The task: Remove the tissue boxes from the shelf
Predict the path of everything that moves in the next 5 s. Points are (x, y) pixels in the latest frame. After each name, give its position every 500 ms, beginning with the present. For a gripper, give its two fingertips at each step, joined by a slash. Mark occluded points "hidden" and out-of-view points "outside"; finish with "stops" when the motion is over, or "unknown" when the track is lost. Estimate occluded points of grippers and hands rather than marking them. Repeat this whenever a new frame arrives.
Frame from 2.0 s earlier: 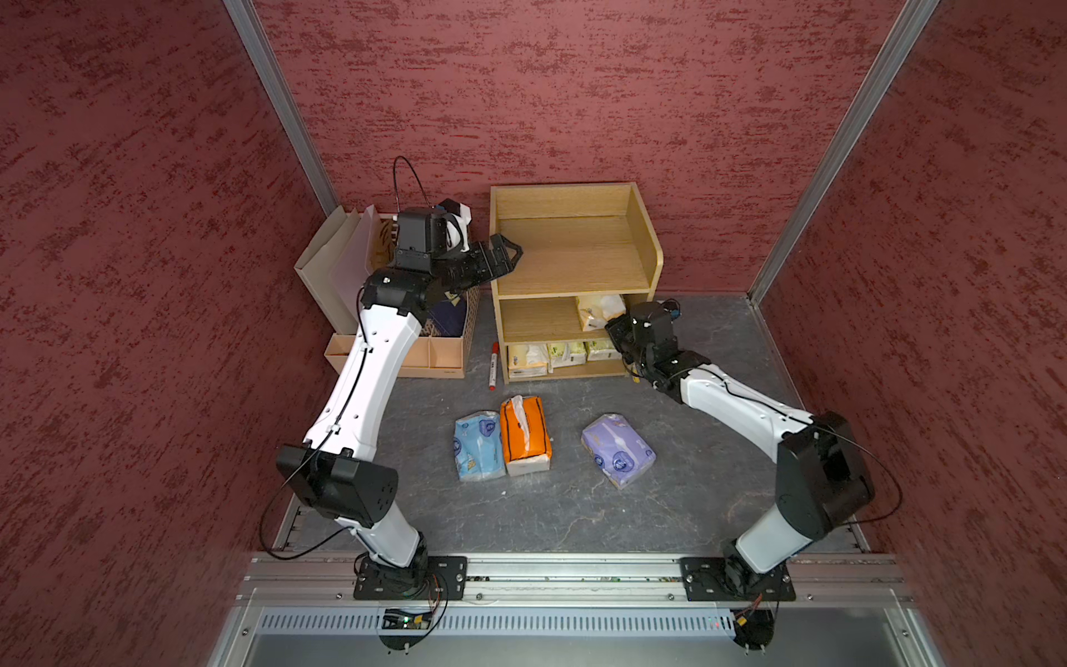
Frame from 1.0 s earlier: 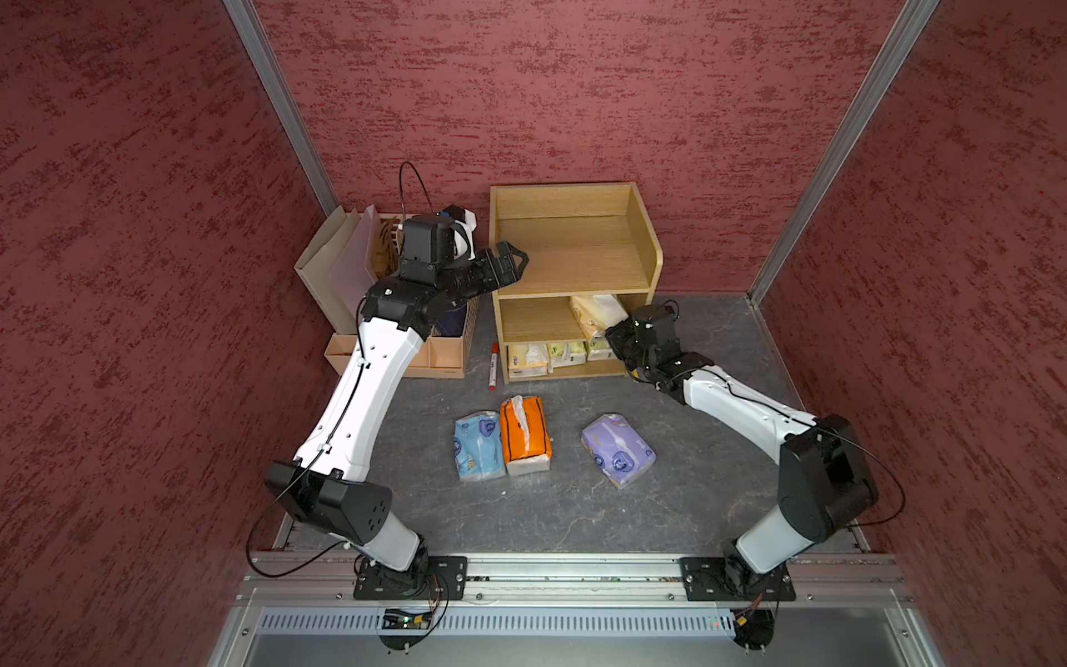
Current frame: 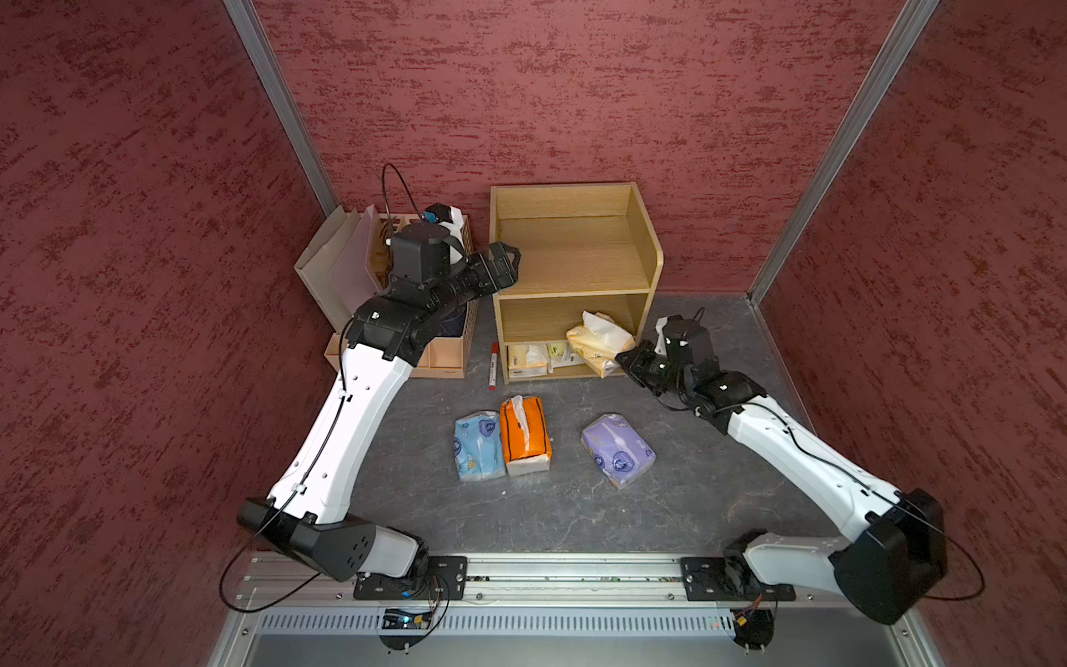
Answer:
pale orange tissue pack: (600, 342) (595, 383) (574, 410) (565, 414) (568, 416) stops
purple tissue pack: (617, 449) (617, 449) (617, 449) (617, 449) (621, 449) (631, 450) (641, 451) (652, 452) (654, 452) (664, 448) (673, 444)
robot's left gripper: (477, 268)/(519, 253) (479, 270)/(522, 256) (477, 273)/(519, 259) (475, 273)/(518, 259) (484, 275)/(526, 261) (489, 275)/(532, 262) (497, 271)/(540, 258) (495, 272)/(539, 260) (482, 278)/(527, 266) stops
robot's right gripper: (616, 358)/(616, 358) (614, 395)/(614, 395) (590, 415)/(590, 415) (578, 413)/(597, 422) (596, 435)/(615, 440) (631, 448)/(648, 456) (665, 443)/(681, 453) (661, 406)/(676, 416) (604, 449)/(620, 455) (616, 437)/(632, 445) (597, 412)/(612, 421)

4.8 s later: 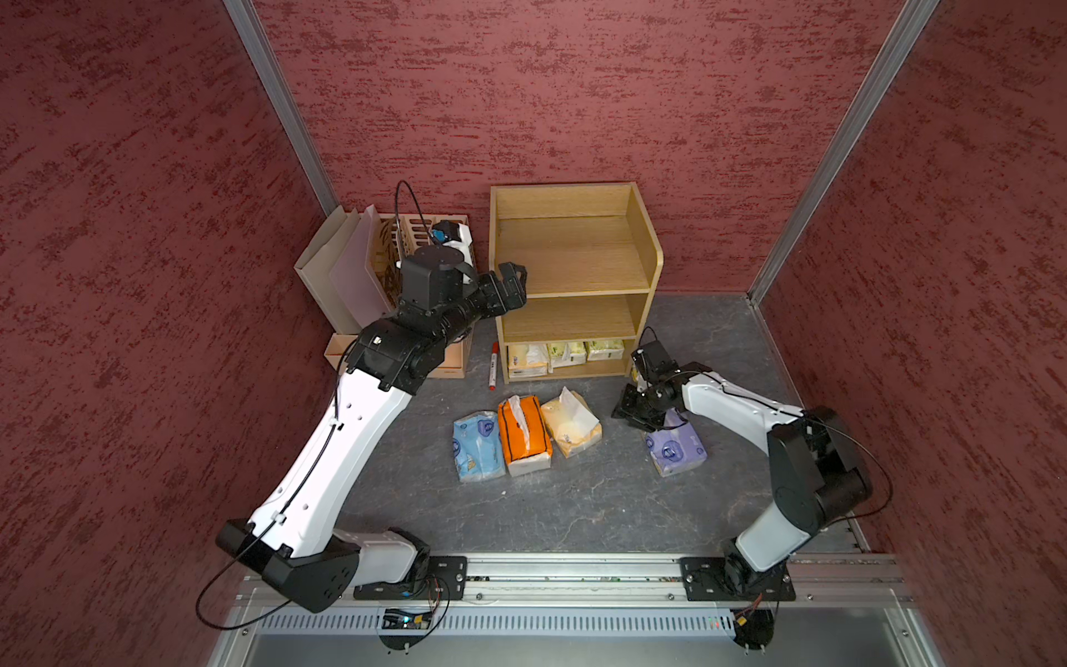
pale orange tissue pack: (570, 422) (565, 424) (540, 425) (526, 427) (523, 427) (523, 427) (523, 427) (523, 427) (523, 427) (523, 427) (530, 443)
pale orange tissue pack: (528, 359) (528, 359) (528, 359) (528, 359) (528, 359) (528, 359) (528, 358) (527, 357) (528, 358) (531, 365) (543, 385)
bright orange tissue pack: (525, 434) (523, 434) (500, 437) (485, 438) stops
blue tissue pack: (478, 447) (477, 447) (455, 452) (440, 455) stops
robot's left gripper: (480, 283)/(525, 271) (476, 282)/(522, 270) (475, 282)/(521, 270) (477, 276)/(523, 264) (465, 268)/(506, 252) (476, 269)/(515, 254) (477, 268)/(516, 254) (483, 270)/(522, 256) (485, 277)/(525, 263) (480, 276)/(520, 262) (487, 282)/(529, 269)
robot's right gripper: (612, 416)/(628, 424) (576, 415)/(589, 425) (550, 421)/(562, 432) (544, 412)/(553, 424) (537, 372)/(544, 383) (542, 367)/(548, 380) (543, 358)/(549, 371) (540, 355)/(545, 366) (543, 361)/(543, 361) (549, 373)/(549, 373) (565, 408)/(565, 408)

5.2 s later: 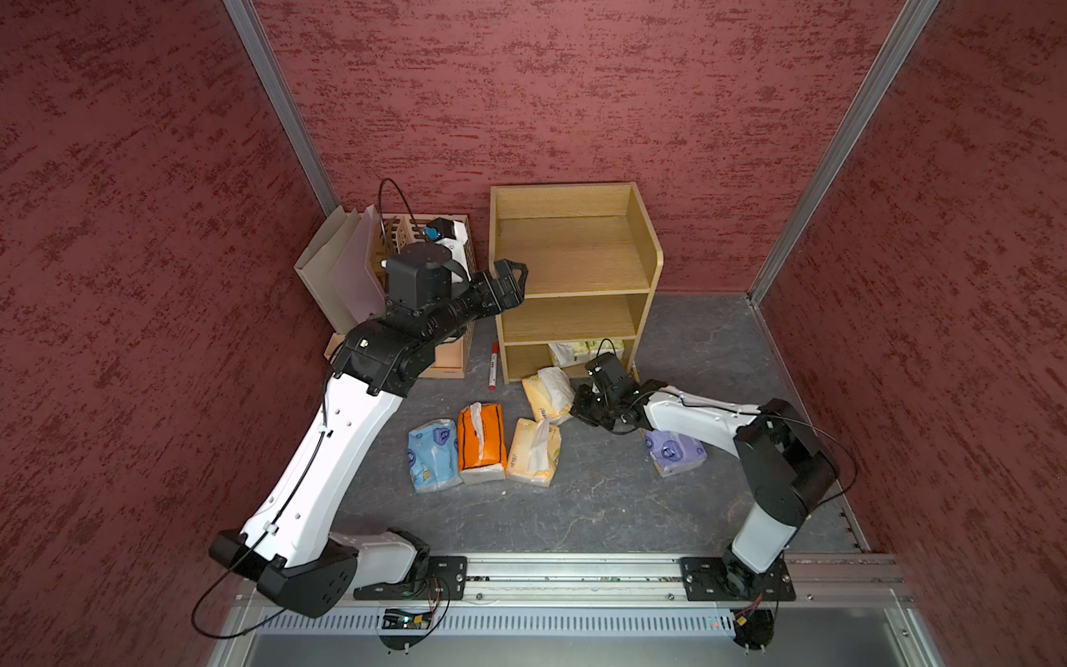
pale orange tissue pack: (549, 395) (585, 425) (622, 444) stops
robot's right gripper: (573, 411)/(573, 411) (613, 442)/(613, 442) (651, 459)/(653, 460) (638, 423)/(656, 428) (585, 470)/(595, 469) (544, 460)/(555, 459) (558, 430)/(572, 433) (558, 384)/(569, 397) (577, 356)/(584, 373) (583, 354)/(589, 371) (577, 344)/(582, 361)

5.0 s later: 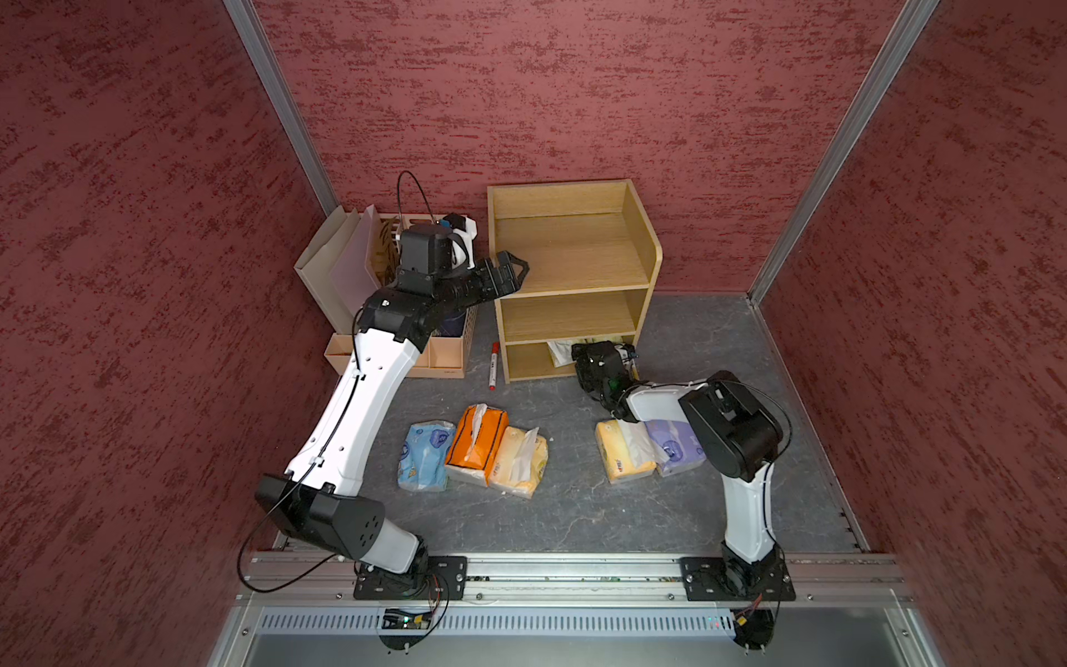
yellow and white tissue pack: (567, 352) (565, 350) (565, 353) (572, 367) (564, 399) (560, 434) (570, 447) stops
robot's left gripper: (490, 280)/(527, 267) (491, 284)/(528, 271) (488, 289)/(525, 276) (485, 292)/(521, 278) (481, 296)/(518, 282) (484, 302)/(519, 288) (485, 300)/(520, 286) (490, 298)/(525, 285) (493, 295)/(528, 283) (491, 298)/(528, 289) (496, 302)/(533, 296)
robot's right gripper: (577, 344)/(582, 361) (574, 344)/(575, 347) (577, 352)/(577, 352) (591, 380)/(591, 380) (574, 416)/(574, 416) (576, 456)/(576, 456) (576, 442)/(592, 461) (614, 376)/(624, 397) (587, 356)/(596, 375) (590, 345)/(598, 363) (605, 336)/(610, 354)

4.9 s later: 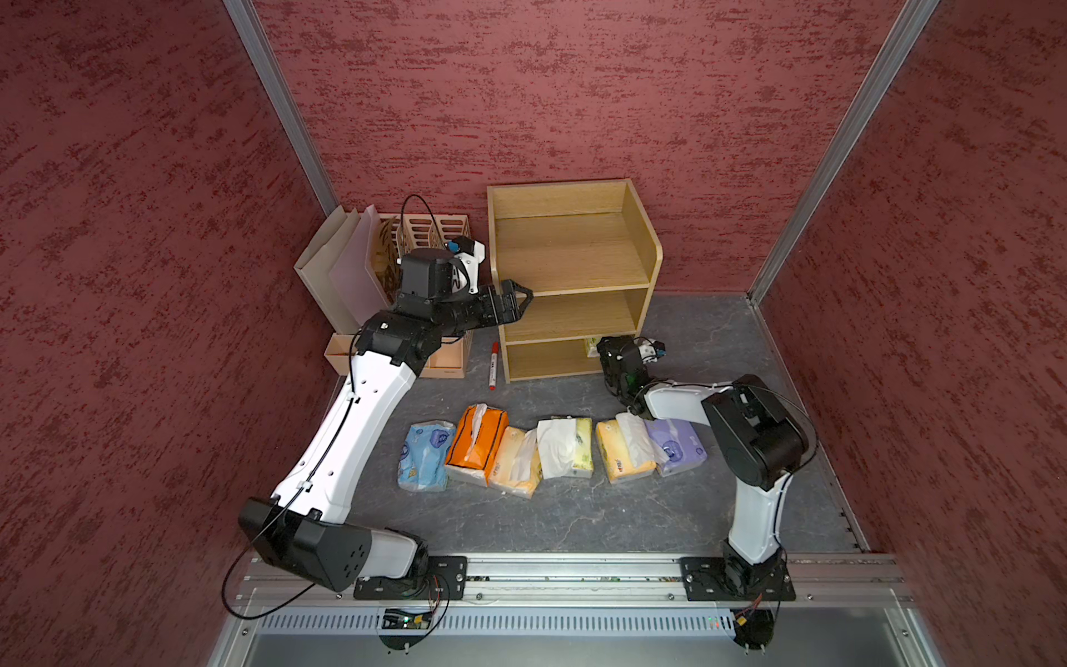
yellow tissue pack: (603, 345) (603, 345) (602, 347) (594, 358) (603, 375) (615, 393) (619, 400) (620, 400) (610, 404) stops
robot's left gripper: (495, 302)/(532, 295) (504, 306)/(541, 302) (501, 309)/(539, 305) (502, 307)/(540, 303) (505, 303)/(543, 301) (505, 305)/(543, 303) (483, 302)/(523, 296) (466, 300)/(504, 288) (447, 304)/(487, 288) (409, 347)/(455, 338) (399, 407)/(442, 399)
robot's right gripper: (607, 337)/(612, 355) (607, 338)/(610, 352) (617, 348)/(617, 348) (624, 363)/(624, 363) (628, 396)/(628, 396) (639, 414)/(639, 414) (632, 393)/(650, 407) (636, 380)/(649, 392) (619, 390)/(632, 404) (667, 336)/(706, 354) (695, 382)/(739, 389)

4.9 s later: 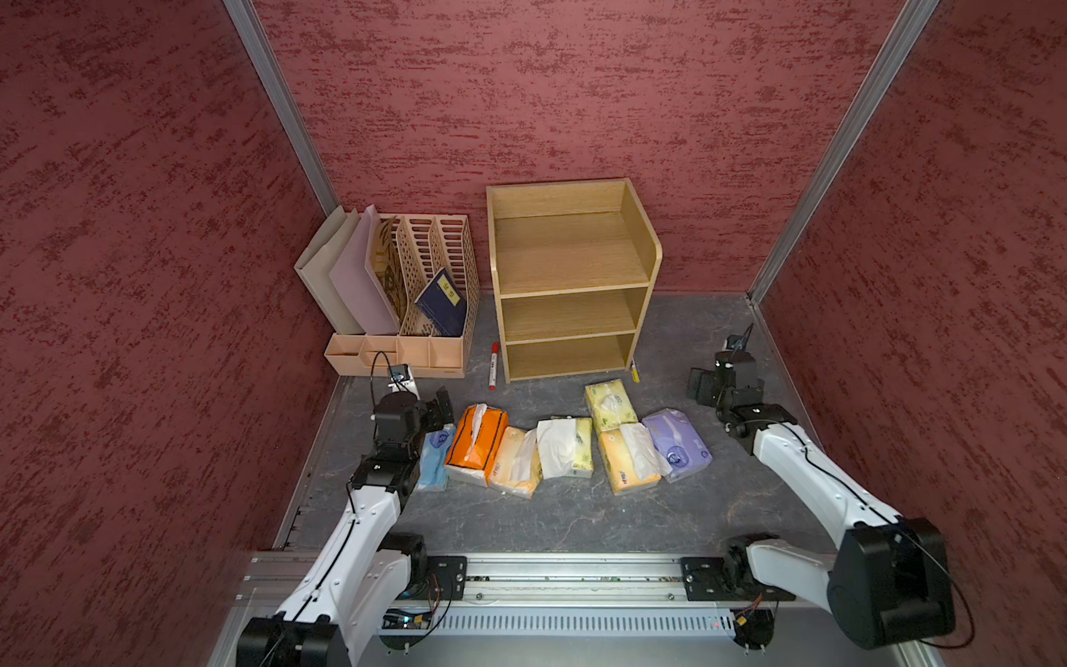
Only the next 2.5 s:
robot's left gripper: (400, 397)/(444, 389) (401, 400)/(443, 393) (403, 385)/(445, 379) (406, 371)/(447, 369) (411, 387)/(449, 382) (421, 368)/(459, 367)

